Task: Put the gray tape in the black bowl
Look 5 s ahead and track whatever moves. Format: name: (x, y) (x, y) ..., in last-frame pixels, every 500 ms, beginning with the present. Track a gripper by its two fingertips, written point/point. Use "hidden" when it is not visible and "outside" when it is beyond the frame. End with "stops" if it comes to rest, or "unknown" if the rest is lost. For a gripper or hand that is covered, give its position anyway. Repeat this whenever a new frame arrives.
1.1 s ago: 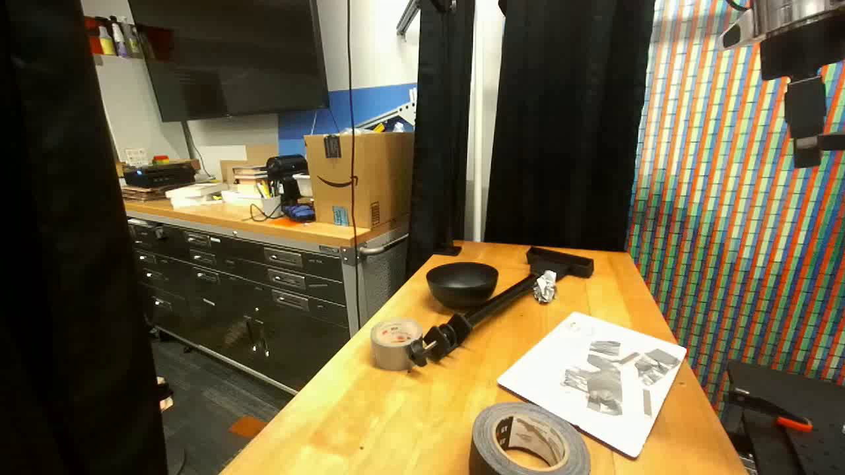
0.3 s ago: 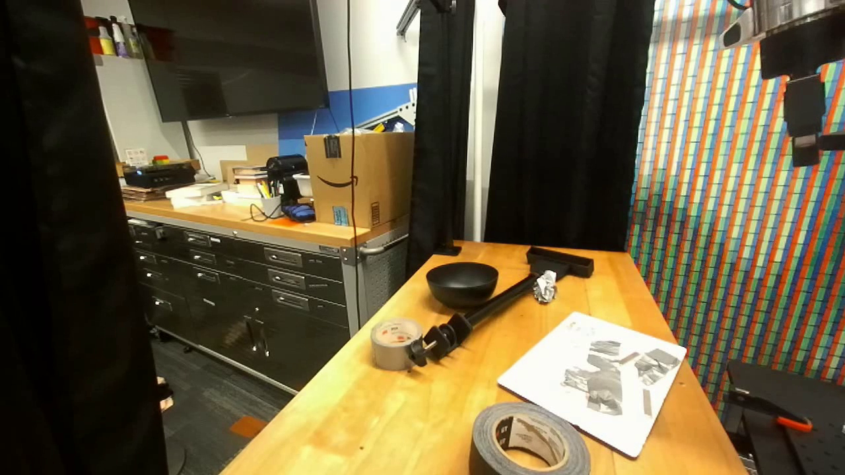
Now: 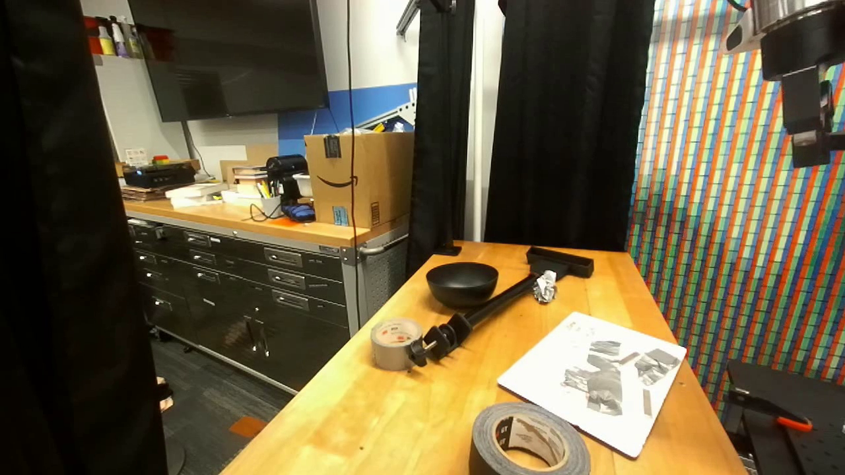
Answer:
large dark gray tape roll: (529, 453) (529, 453) (529, 453) (529, 453) (529, 453) (529, 453) (529, 453) (529, 453) (529, 453) (532, 448) (542, 425)
gripper: (816, 166)/(806, 168) (810, 187)/(762, 171) (741, 247)/(666, 231) (716, 318)/(634, 309) (690, 378)/(608, 373) (665, 412)/(584, 408) (629, 427)/(549, 424) (625, 439)/(546, 435) (631, 453)/(550, 449) (614, 463)/(565, 461) (599, 464)/(572, 462)

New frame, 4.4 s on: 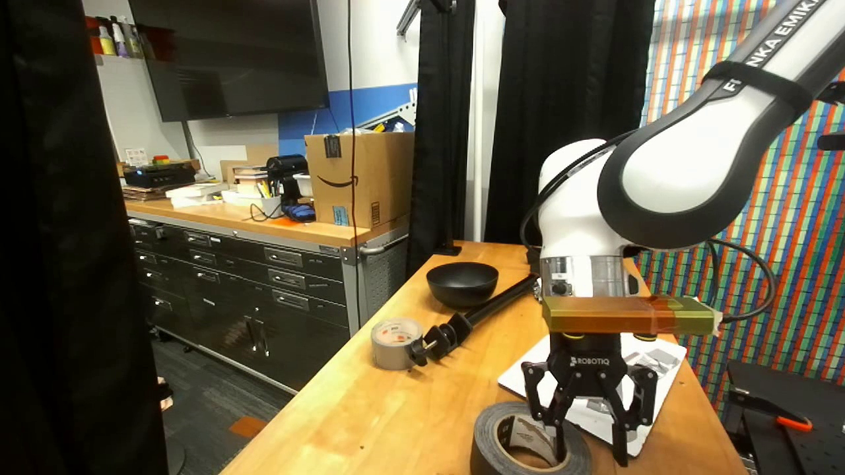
large dark gray tape roll: (529, 453) (540, 430) (551, 407) (561, 377) (555, 250) (527, 227) (495, 220) (470, 219) (470, 243) (467, 259) (467, 268)
gripper: (619, 462)/(562, 459) (599, 464)/(572, 463) (604, 461)/(578, 461) (617, 362)/(592, 363) (606, 240)/(585, 240) (569, 182)/(551, 181) (518, 190)/(502, 190) (504, 216)/(490, 216) (502, 239)/(489, 239) (498, 256)/(485, 257) (497, 264)/(484, 265)

